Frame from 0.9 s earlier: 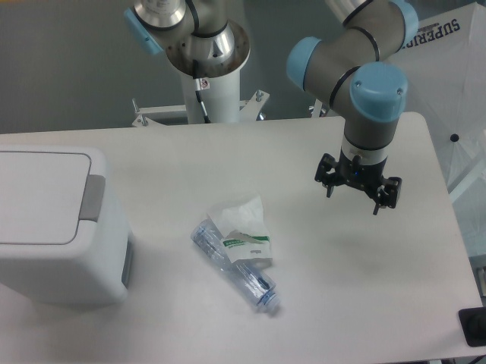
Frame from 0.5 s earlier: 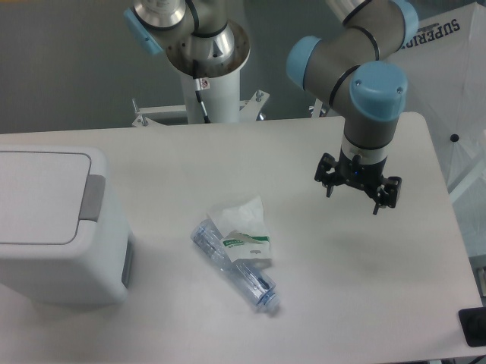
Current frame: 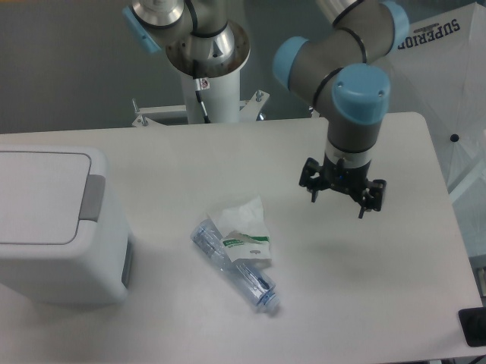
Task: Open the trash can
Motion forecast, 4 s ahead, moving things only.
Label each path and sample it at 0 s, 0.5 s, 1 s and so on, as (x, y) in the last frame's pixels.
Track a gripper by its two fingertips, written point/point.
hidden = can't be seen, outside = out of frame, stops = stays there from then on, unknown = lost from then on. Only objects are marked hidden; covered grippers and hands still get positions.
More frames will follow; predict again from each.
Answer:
gripper: (363, 214)/(320, 198) (332, 217)/(286, 206) (278, 220)/(225, 214) (195, 210)/(136, 198) (155, 215)/(96, 199) (151, 216)/(94, 201) (152, 219)/(95, 204) (171, 221)/(113, 207) (295, 225)/(241, 217)

